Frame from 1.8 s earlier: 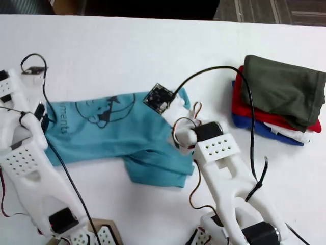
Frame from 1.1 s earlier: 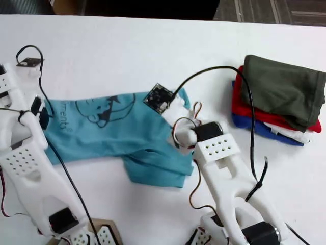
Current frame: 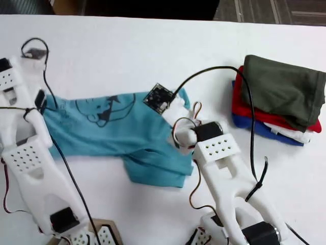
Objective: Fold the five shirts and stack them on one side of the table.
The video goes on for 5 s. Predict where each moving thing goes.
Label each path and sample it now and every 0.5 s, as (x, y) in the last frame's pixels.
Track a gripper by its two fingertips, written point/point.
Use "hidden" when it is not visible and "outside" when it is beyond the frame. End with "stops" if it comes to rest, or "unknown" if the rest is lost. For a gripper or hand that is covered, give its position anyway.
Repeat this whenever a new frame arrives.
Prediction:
left gripper: (38, 115)/(43, 114) (35, 110)/(42, 109) (32, 105)/(40, 105) (36, 108)/(44, 108) (44, 117)/(52, 116) (52, 125)/(59, 125) (56, 129)/(62, 128) stops
right gripper: (172, 132)/(178, 128) (160, 136)/(170, 128) (149, 140)/(162, 128) (143, 144)/(157, 131) (142, 149)/(155, 135) (140, 154)/(154, 138) (139, 163)/(151, 148) (139, 177)/(149, 161) (140, 179)/(148, 167) (142, 175)/(147, 167) (144, 167)/(147, 162)

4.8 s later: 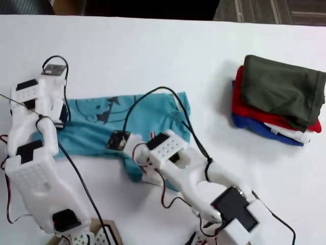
teal printed shirt: (119, 133) (116, 129) (110, 124) (110, 124) (110, 124) (110, 124) (110, 124) (110, 124) (110, 124) (98, 124) (89, 124)
left gripper: (56, 129)/(62, 128) (56, 129)/(62, 128) (56, 129)/(62, 128) (56, 129)/(62, 128) (54, 126)/(64, 125) (40, 124)/(55, 123) (32, 124)/(48, 122) (38, 124)/(50, 123) (44, 124)/(51, 124) (36, 121)/(42, 121) (38, 113)/(44, 112)
right gripper: (143, 172)/(147, 167) (141, 150)/(144, 145) (132, 114)/(136, 110) (135, 101)/(143, 94) (150, 93)/(160, 85) (157, 104)/(168, 96) (163, 114)/(174, 106) (171, 117)/(183, 108) (180, 120)/(191, 111) (187, 130)/(198, 123) (192, 142)/(203, 137)

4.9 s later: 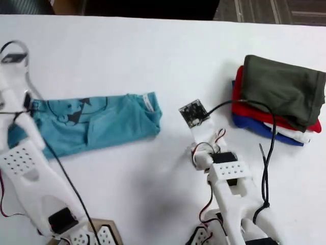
teal printed shirt: (83, 125) (113, 120) (122, 120) (122, 120) (122, 120) (122, 120) (122, 120) (123, 120) (124, 123) (125, 128) (126, 128)
left gripper: (23, 117)/(29, 116) (99, 95)/(104, 97) (139, 103)/(147, 106) (80, 87)/(96, 86) (15, 117)/(28, 114) outside outside outside outside (1, 178)/(8, 173) (1, 178)/(8, 173)
right gripper: (192, 142)/(202, 137) (196, 142)/(206, 137) (196, 142)/(206, 137) (196, 142)/(206, 137) (187, 127)/(199, 120) (142, 113)/(155, 103) (105, 105)/(117, 94) (116, 112)/(125, 104) (128, 127)/(135, 121) (143, 139)/(150, 133) (134, 124)/(142, 117)

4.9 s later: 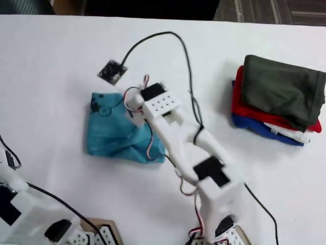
teal printed shirt: (125, 128) (127, 129) (128, 129) (128, 129) (130, 129) (130, 129) (129, 127) (128, 116) stops
right gripper: (132, 121)/(141, 114) (140, 137)/(148, 131) (151, 127)/(159, 121) (152, 122)/(164, 116) (150, 123)/(160, 118) (152, 117)/(158, 113) (149, 105)/(155, 102) (141, 84)/(146, 81) (141, 90)/(148, 85) (147, 105)/(159, 97) (153, 130)/(166, 122)

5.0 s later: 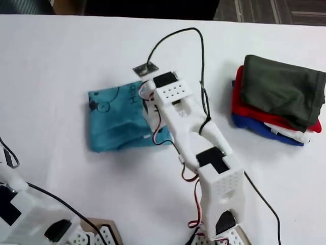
teal printed shirt: (129, 116) (129, 116) (129, 117) (129, 118) (129, 118) (129, 118) (128, 120) (126, 122) (129, 119) (152, 95) (185, 71)
right gripper: (153, 130)/(166, 122) (156, 128)/(163, 124) (158, 128)/(164, 124) (159, 139)/(166, 135) (158, 136)/(168, 131) (152, 126)/(167, 118) (147, 123)/(161, 115) (144, 126)/(154, 120) (144, 123)/(150, 118) (156, 92)/(162, 88) (186, 66)/(192, 62)

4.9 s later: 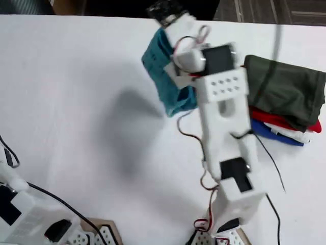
teal printed shirt: (172, 73) (237, 61) (258, 58) (265, 64) (271, 70) (280, 78) stops
left gripper: (1, 178)/(7, 173) (1, 178)/(7, 173) (2, 172)/(10, 167) (2, 171)/(10, 167) (2, 170)/(10, 166) (3, 169)/(11, 165) (3, 168)/(12, 164) (4, 167)/(12, 163) (5, 157)/(14, 154) (28, 154)/(37, 154) (45, 155)/(53, 156)
right gripper: (172, 69)/(178, 65) (242, 55)/(249, 53) (275, 53)/(281, 53) (284, 59)/(291, 59) (293, 64)/(300, 65) (299, 79)/(306, 80) (305, 85)/(317, 87) (297, 84)/(311, 86) (295, 87)/(309, 91) (267, 110)/(280, 111) (247, 126)/(258, 126)

